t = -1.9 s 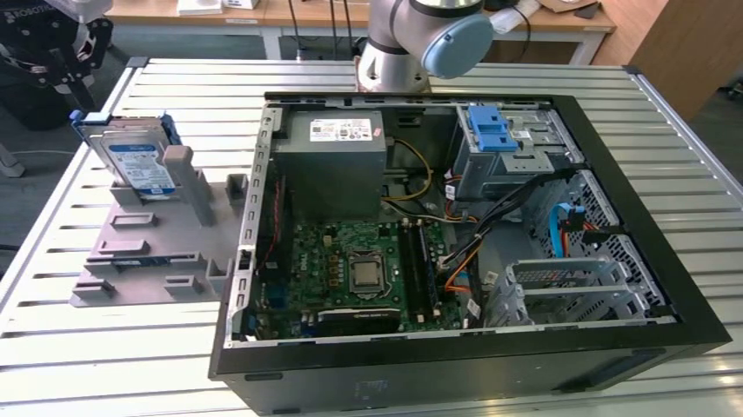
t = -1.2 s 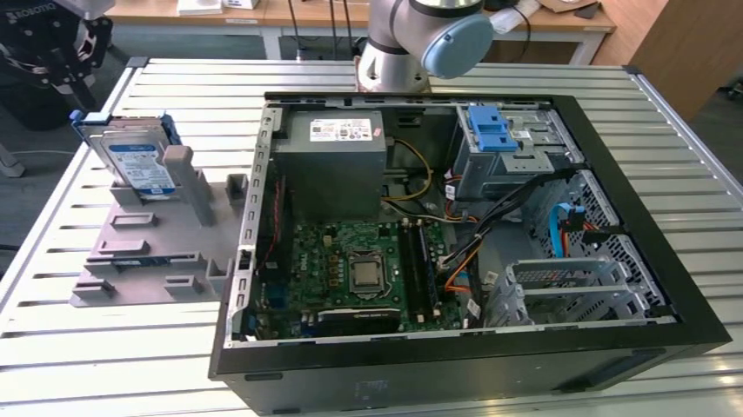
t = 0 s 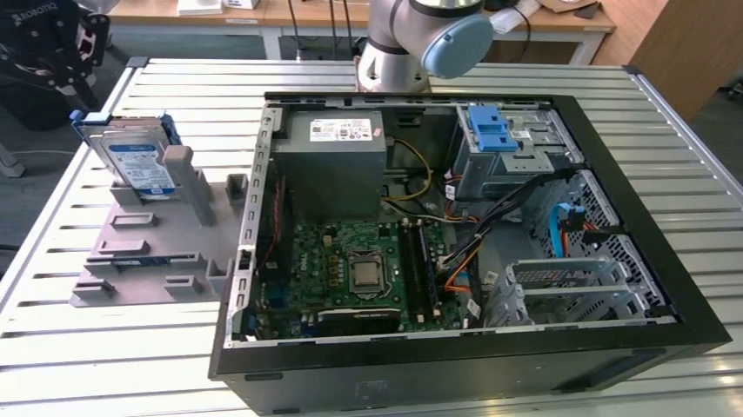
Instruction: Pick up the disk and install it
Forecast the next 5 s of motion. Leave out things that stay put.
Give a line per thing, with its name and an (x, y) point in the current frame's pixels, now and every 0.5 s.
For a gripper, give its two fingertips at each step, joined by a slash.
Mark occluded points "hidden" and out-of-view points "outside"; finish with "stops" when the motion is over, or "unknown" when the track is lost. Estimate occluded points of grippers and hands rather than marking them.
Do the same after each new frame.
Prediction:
gripper: (91, 104)/(90, 104) (91, 104)/(91, 104) (91, 104)/(91, 105) (91, 105)/(91, 105) (92, 106)/(91, 106) (92, 106)/(91, 107) (95, 103)/(88, 110) (99, 98)/(83, 114) (102, 93)/(78, 118) stops

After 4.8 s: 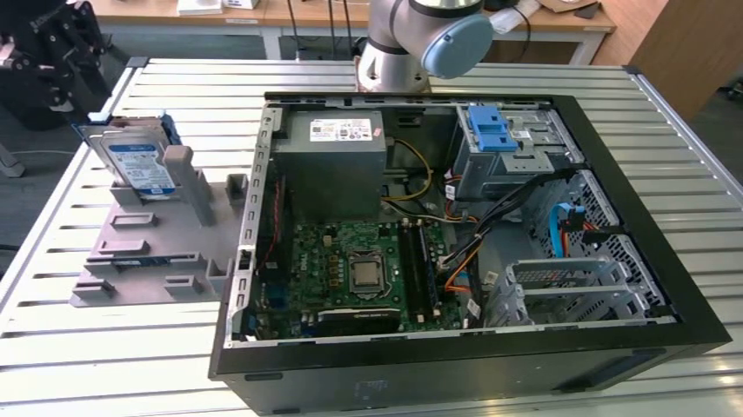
gripper: (102, 95)/(82, 121) (103, 100)/(82, 125) (103, 102)/(82, 127) (105, 105)/(86, 129) (105, 106)/(88, 131) (105, 106)/(88, 131) (105, 106)/(88, 131) (106, 109)/(89, 134) (108, 113)/(91, 137) stops

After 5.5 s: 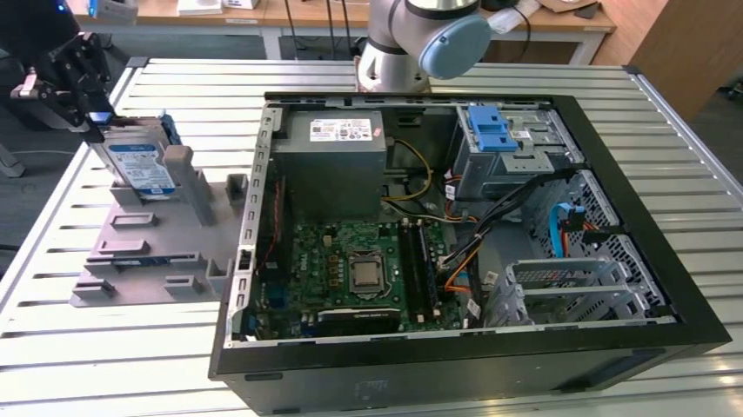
gripper: (109, 120)/(96, 140) (109, 123)/(96, 144) (111, 126)/(98, 147) (112, 129)/(100, 149) (113, 130)/(100, 150) stops

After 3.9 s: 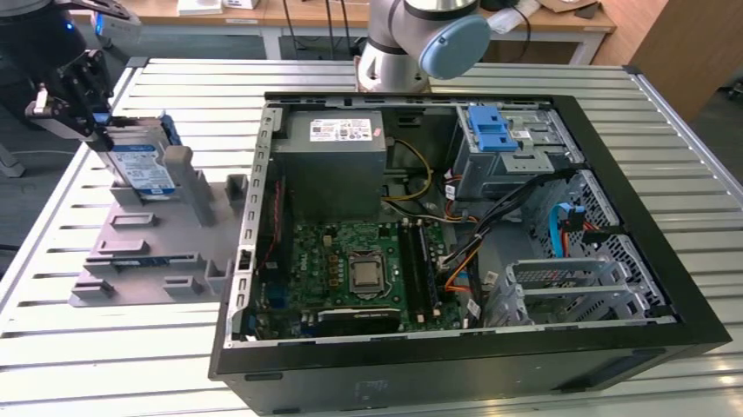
gripper: (112, 135)/(104, 148) (112, 135)/(104, 149) (112, 135)/(104, 148) (112, 133)/(103, 150) (112, 133)/(103, 150) (112, 135)/(104, 148) (112, 135)/(104, 149) (111, 135)/(104, 148) (109, 131)/(101, 145) (106, 126)/(98, 140) (104, 122)/(95, 135)

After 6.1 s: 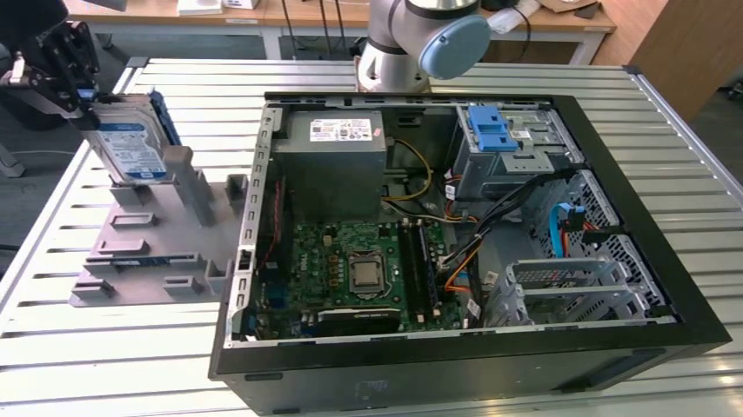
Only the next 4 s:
gripper: (98, 114)/(90, 127) (98, 113)/(90, 127) (98, 113)/(90, 126) (98, 113)/(89, 126) (97, 111)/(88, 125) (95, 108)/(86, 122) (94, 105)/(85, 119) stops

